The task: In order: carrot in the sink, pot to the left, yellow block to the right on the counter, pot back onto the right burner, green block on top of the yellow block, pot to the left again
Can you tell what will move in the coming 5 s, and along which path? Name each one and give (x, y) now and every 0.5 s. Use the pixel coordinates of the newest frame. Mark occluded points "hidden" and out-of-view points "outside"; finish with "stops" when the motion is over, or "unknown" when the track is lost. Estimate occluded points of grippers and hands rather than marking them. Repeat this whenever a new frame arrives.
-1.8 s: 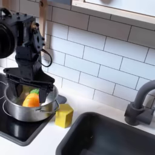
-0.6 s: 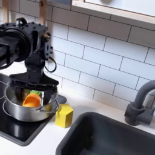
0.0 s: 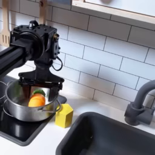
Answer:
orange toy carrot: (37, 102) (37, 101) (36, 102) (37, 103) (38, 101) (38, 95) (46, 103) (54, 115) (63, 128) (77, 139) (95, 151)
gripper: (42, 93) (40, 93) (39, 96) (39, 97) (42, 92) (42, 83) (46, 79) (59, 93) (68, 109) (86, 127) (100, 139)

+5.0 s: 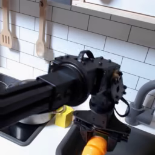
orange toy carrot: (95, 151) (96, 151) (99, 148) (96, 139) (97, 146) (98, 150) (96, 149) (90, 147) (94, 148) (95, 148) (92, 147)
gripper: (100, 139) (101, 140) (104, 137) (102, 127) (98, 121) (98, 118) (80, 103) (61, 94) (53, 86) (41, 85) (37, 92)

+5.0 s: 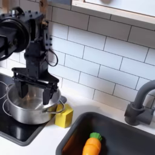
steel pot: (34, 102) (34, 102) (33, 103) (30, 102) (25, 100) (20, 97) (15, 94) (9, 90) (7, 89) (8, 89) (9, 90)
gripper: (37, 92) (36, 99) (29, 98) (26, 98) (23, 93) (23, 86) (16, 82) (4, 79) (3, 81) (16, 81) (28, 78)

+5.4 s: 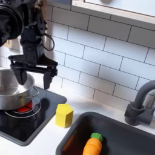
gripper: (38, 79) (49, 90) (59, 93) (66, 97) (72, 101) (72, 102) (68, 107) (64, 109) (63, 108) (63, 109) (66, 111)

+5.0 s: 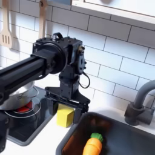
yellow pentagonal block: (65, 115) (66, 115) (66, 115) (62, 113) (54, 110) (40, 113) (34, 124) (39, 125) (43, 127) (44, 131) (45, 134)
gripper: (66, 111) (70, 112) (70, 110) (69, 110) (60, 106) (44, 106) (38, 118) (43, 120) (47, 122) (48, 123) (48, 122)

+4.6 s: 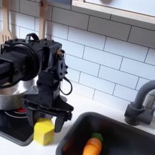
gripper: (48, 122) (48, 122) (51, 100) (41, 93) (17, 91) outside outside outside outside outside outside

